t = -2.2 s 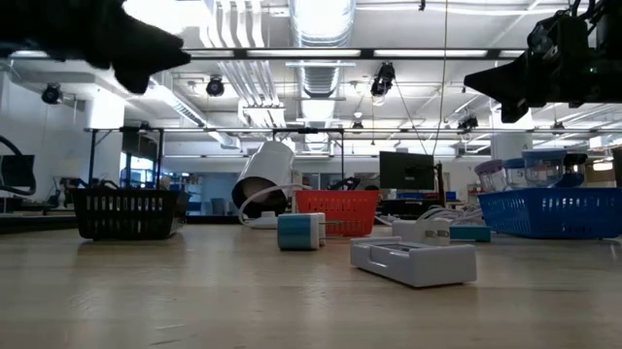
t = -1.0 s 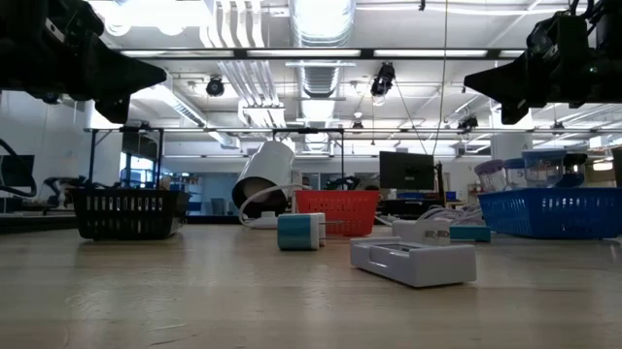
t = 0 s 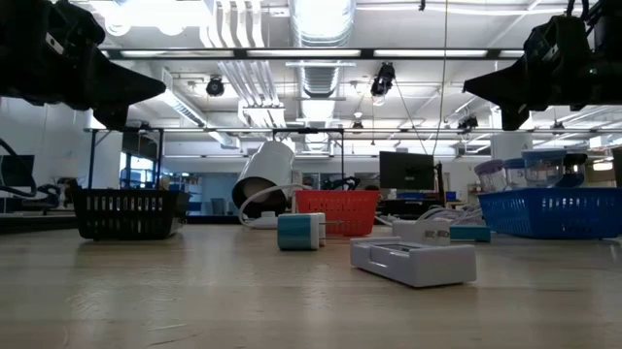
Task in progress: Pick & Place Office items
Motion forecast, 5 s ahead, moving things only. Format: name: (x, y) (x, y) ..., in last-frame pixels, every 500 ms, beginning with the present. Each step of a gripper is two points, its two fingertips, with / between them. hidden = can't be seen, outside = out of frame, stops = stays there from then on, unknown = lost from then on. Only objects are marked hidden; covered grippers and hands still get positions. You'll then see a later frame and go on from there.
flat teal plastic holder: (470, 234) (470, 234) (470, 234) (470, 234) (470, 234) (470, 234) (470, 234) (444, 203) (442, 119) (466, 14) (475, 20)
robot's right gripper: (464, 85)/(464, 85) (459, 102)/(459, 102) (455, 90)/(455, 90) (455, 76)/(455, 76) (459, 137)/(455, 142) (465, 196)/(447, 199) (474, 248)/(458, 242) (460, 227)/(452, 225) (402, 79)/(397, 89) (468, 16)/(457, 31) (489, 28)/(476, 41)

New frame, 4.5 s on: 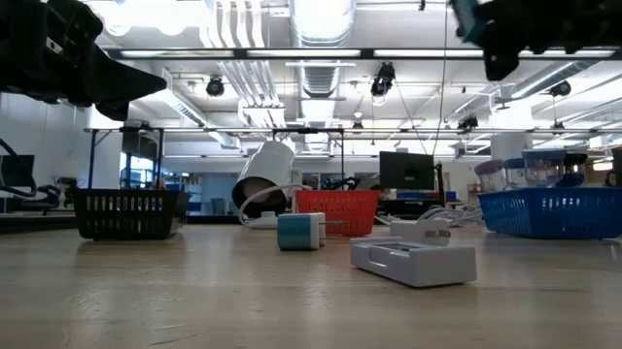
flat teal plastic holder: (466, 14) (475, 20) (484, 27) (478, 45) (474, 41) (472, 41) (425, 48) (348, 79) (336, 169) hidden hidden
robot's left gripper: (164, 82)/(164, 82) (164, 83)/(164, 83) (164, 83)/(164, 83) (165, 81)/(165, 81) (172, 29)/(172, 29) (177, 49)/(177, 49) (179, 52)/(179, 52) stops
robot's right gripper: (468, 16)/(457, 31) (489, 28)/(476, 41) (488, 35)/(476, 47) (478, 50)/(469, 60) (471, 47)/(464, 56) (469, 49)/(462, 58) (424, 53)/(425, 61) (356, 86)/(357, 89) (348, 172)/(346, 170) (348, 201)/(346, 198) (343, 151)/(343, 151)

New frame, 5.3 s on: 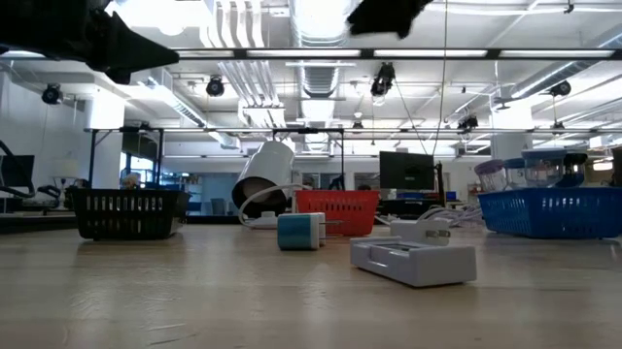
robot's left gripper: (179, 56)/(179, 56) (178, 58)/(178, 57) (179, 60)/(179, 60) (179, 63)/(179, 63) (179, 63)/(179, 63) (179, 64)/(179, 64) (180, 43)/(180, 43) (182, 44)/(182, 44) (185, 47)/(185, 47) (212, 40)/(212, 40) (300, 82)/(300, 81)
robot's right gripper: (345, 29)/(347, 37) outside (480, 6)/(480, 7) (487, 37)/(486, 38) (486, 38)/(486, 39) (484, 41)/(484, 41) (483, 43)/(482, 44) (469, 67)/(469, 67) stops

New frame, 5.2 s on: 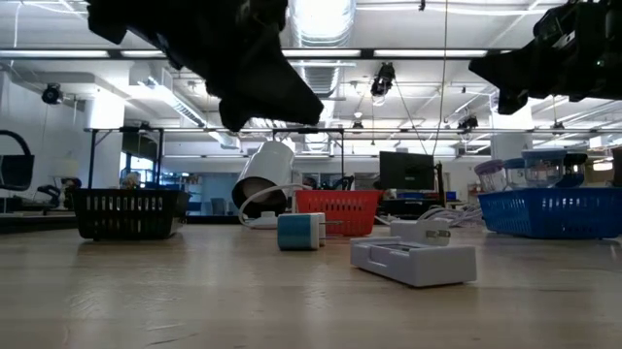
teal and white USB charger: (301, 232) (301, 232) (301, 232) (301, 232) (301, 232) (304, 231) hidden hidden hidden hidden (143, 96)
robot's left gripper: (319, 115)/(322, 108) (305, 186)/(331, 163) (286, 213)/(318, 192) (284, 241)/(319, 228) (295, 244)/(332, 236) (301, 242)/(316, 240) (303, 241)/(314, 241) (303, 133)/(309, 125) outside (188, 12)/(185, 4) (149, 102)/(144, 93)
robot's right gripper: (469, 64)/(469, 65) (468, 68)/(468, 68) (464, 77)/(464, 77) stops

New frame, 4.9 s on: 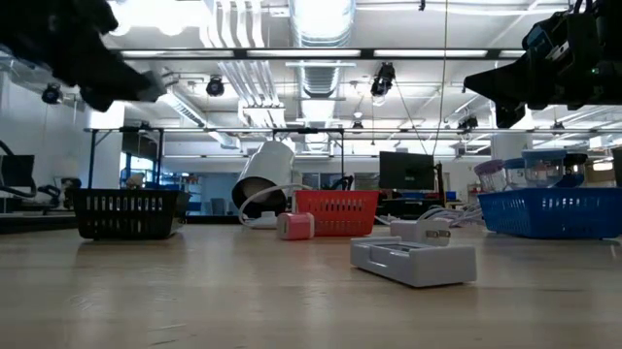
teal and white USB charger: (146, 86) (132, 137) (118, 188) hidden hidden hidden hidden hidden hidden hidden hidden
robot's left gripper: (156, 92)/(152, 84) (134, 142)/(131, 135) (119, 192)/(120, 190) (123, 200)/(123, 200) (160, 149)/(152, 146) (195, 43)/(192, 42) (188, 55)/(188, 55) (180, 92)/(180, 92) (173, 106)/(173, 106) (171, 107)/(171, 107) (156, 86)/(156, 86)
robot's right gripper: (464, 81)/(464, 82) (464, 81)/(464, 82) (464, 81)/(464, 82) (464, 81)/(464, 82) (464, 81)/(464, 82) (464, 82)/(464, 82) (461, 92)/(461, 92) (461, 87)/(461, 87) (471, 53)/(470, 53) (466, 48)/(466, 48) (466, 50)/(466, 50)

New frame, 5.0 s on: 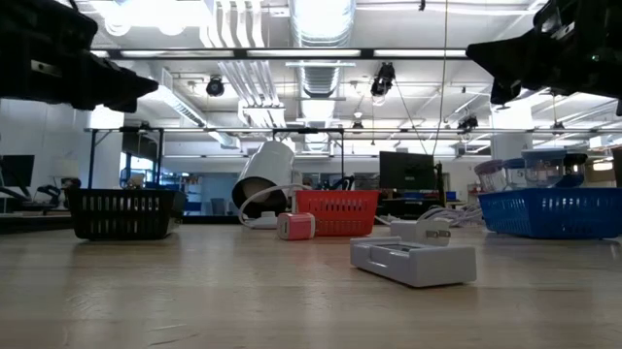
robot's left gripper: (156, 86)/(156, 86) (147, 85)/(147, 85) (154, 85)/(154, 85) (154, 75)/(154, 75) (155, 73)/(155, 73) (155, 80)/(155, 80) (156, 60)/(156, 60) (160, 57)/(160, 57) (165, 63)/(165, 63) stops
robot's right gripper: (466, 50)/(466, 50) (463, 58)/(463, 58) (460, 67)/(460, 67) (458, 68)/(458, 68) (458, 70)/(458, 70) (458, 75)/(458, 75) (458, 74)/(458, 74) (459, 73)/(459, 73) (463, 74)/(463, 75) (462, 34)/(462, 34) (428, 41)/(428, 41)

